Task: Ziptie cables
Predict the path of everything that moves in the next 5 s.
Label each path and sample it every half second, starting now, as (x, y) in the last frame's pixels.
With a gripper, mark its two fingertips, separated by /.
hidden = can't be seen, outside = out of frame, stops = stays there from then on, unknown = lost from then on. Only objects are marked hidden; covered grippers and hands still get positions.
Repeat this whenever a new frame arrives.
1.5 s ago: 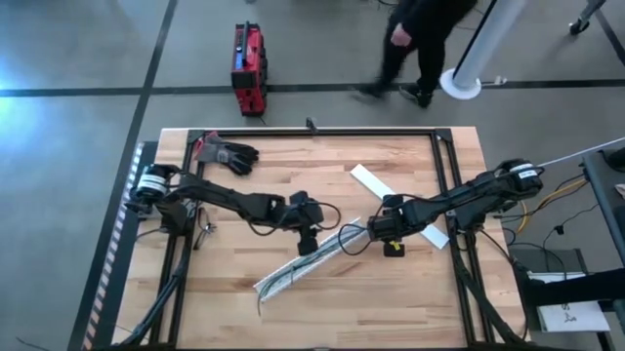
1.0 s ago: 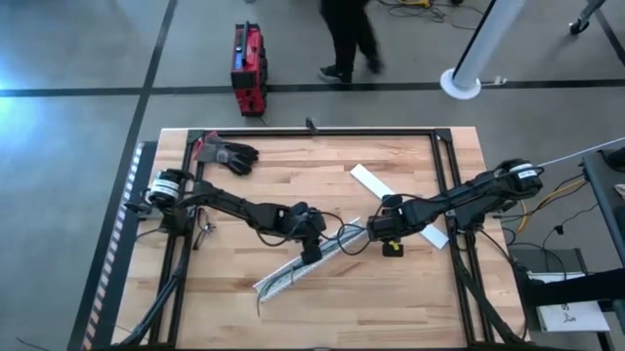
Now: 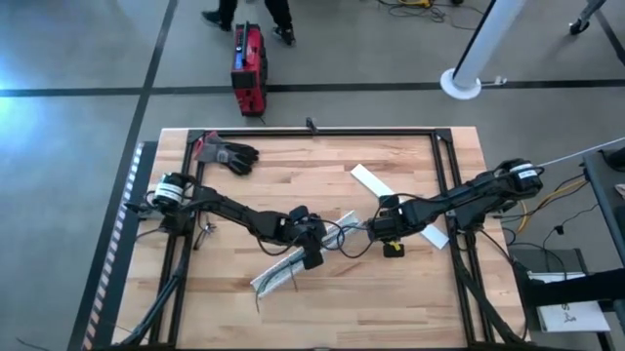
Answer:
white slotted cable duct: (306, 253) (305, 252) (305, 251) (305, 250) (306, 250) (307, 247) (301, 250) (294, 253) (286, 255) (278, 264) (277, 274)
flat white duct cover: (399, 206) (399, 206) (399, 206) (399, 206) (399, 206) (399, 206) (399, 206) (397, 209) (384, 223) (378, 236) (377, 241)
bundle of thin cables: (307, 256) (305, 254) (304, 252) (297, 252) (289, 253) (287, 253) (284, 255) (279, 258) (273, 260) (266, 266) (265, 274)
black zip tie: (293, 276) (286, 279) (280, 282) (285, 281) (272, 287) (263, 292) (245, 296) (226, 299) (215, 296) (203, 293) (195, 295)
left gripper: (311, 241)/(317, 254) (311, 241)/(317, 255) (312, 241)/(316, 256) (313, 241)/(316, 256) (314, 241)/(317, 256) (314, 238)/(318, 253) (310, 240)/(313, 255) (303, 244)/(306, 259) (297, 247)/(298, 263) (290, 257)/(290, 272) (290, 267)/(288, 283)
right gripper: (366, 227)/(368, 231) (365, 230)/(367, 234) (365, 233)/(366, 237) (360, 235)/(361, 239) (354, 238)/(355, 242) (360, 230)/(362, 244) (378, 213)/(374, 228) (394, 201)/(384, 214) (386, 215)/(379, 230) (366, 223)/(361, 239) (343, 220)/(341, 243)

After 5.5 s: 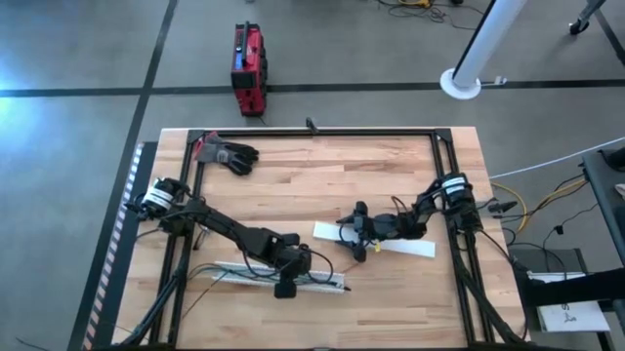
flat white duct cover: (374, 240) (373, 239) (373, 239) (373, 239) (373, 239) (373, 238) (373, 235) (375, 244) (376, 252) (373, 252) (370, 252)
black zip tie: (199, 298) (200, 298) (203, 302) (206, 306) (204, 304) (204, 304) (204, 304) (207, 306) stops
left gripper: (291, 270)/(289, 286) (292, 270)/(290, 286) (294, 268)/(293, 284) (297, 266)/(297, 282) (294, 261)/(295, 277) (294, 261)/(295, 277) (294, 261)/(295, 277) (294, 259)/(295, 275) (293, 257)/(295, 273) (291, 256)/(294, 276) (291, 254)/(293, 278)
right gripper: (337, 221)/(335, 243) (336, 221)/(335, 241) (335, 222)/(334, 241) (335, 222)/(334, 241) (335, 222)/(334, 241) (335, 222)/(334, 241) (335, 223)/(335, 241) (336, 240)/(339, 257) (336, 252)/(341, 270) (332, 251)/(337, 269) (329, 249)/(333, 268)

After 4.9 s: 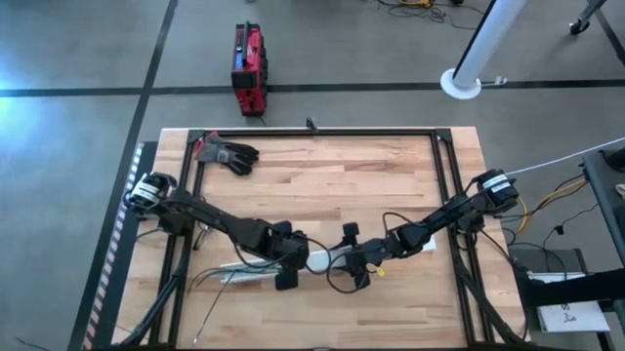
left gripper: (289, 254)/(292, 278) (296, 253)/(299, 280) (299, 252)/(302, 279) (301, 253)/(303, 276) (303, 254)/(305, 273) (303, 254)/(305, 273) (303, 254)/(305, 272) (304, 253)/(306, 272) (304, 252)/(306, 270) stops

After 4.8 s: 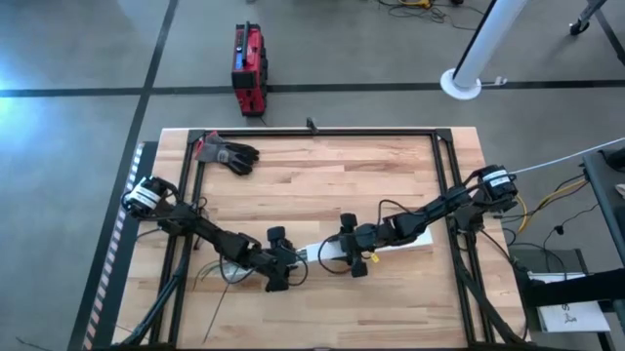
flat white duct cover: (369, 245) (370, 245) (371, 244) (372, 243) (373, 243) (375, 242) (378, 240) (379, 239) (383, 238) (388, 236) (393, 234)
right gripper: (328, 241)/(332, 259) (329, 241)/(333, 259) (330, 241)/(334, 259) (331, 240)/(335, 259) (332, 240)/(336, 259) (335, 240)/(339, 258) (338, 239)/(343, 257) (339, 238)/(344, 257) (343, 237)/(348, 255) (349, 235)/(353, 253) (354, 234)/(358, 251)

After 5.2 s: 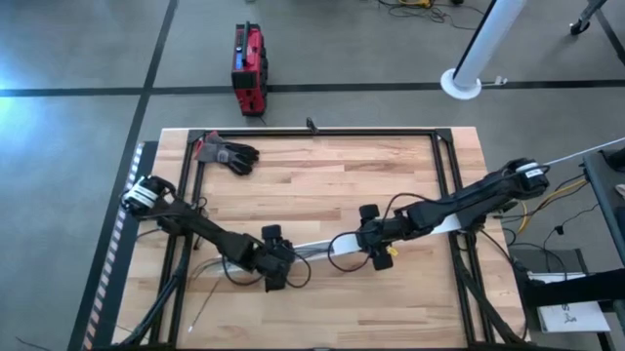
flat white duct cover: (395, 233) (384, 237) (372, 242) (366, 238) (366, 239) (365, 239) (364, 237) stops
bundle of thin cables: (267, 259) (270, 260) (272, 261) (276, 260) stops
black zip tie: (207, 298) (213, 303) (220, 308) (228, 306) (234, 306) stops
left gripper: (293, 248)/(296, 264) (295, 248)/(298, 264) (297, 248)/(300, 264) (302, 247)/(305, 263) stops
right gripper: (356, 233)/(360, 251) (346, 236)/(350, 254) (335, 239)/(339, 256) (326, 238)/(331, 255) (324, 238)/(328, 256) stops

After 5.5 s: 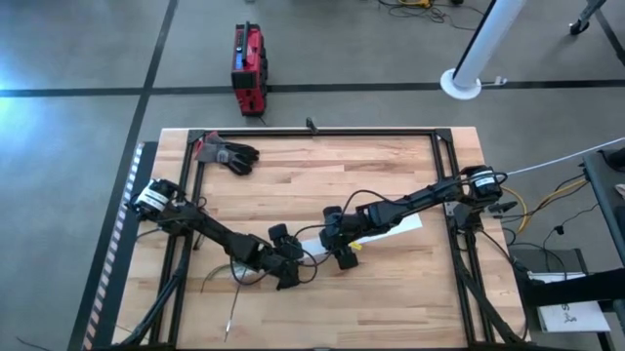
black zip tie: (234, 304) (233, 304) (232, 304) (234, 304) (237, 305) (241, 305) (243, 306) (245, 306) stops
left gripper: (299, 243)/(306, 267) (292, 245)/(299, 268) (285, 248)/(292, 269) (284, 248)/(290, 268) (286, 248)/(292, 266) (288, 248)/(294, 264) (289, 248)/(295, 264) (291, 248)/(297, 264) (293, 249)/(298, 266) (295, 251)/(301, 268) (297, 253)/(302, 269)

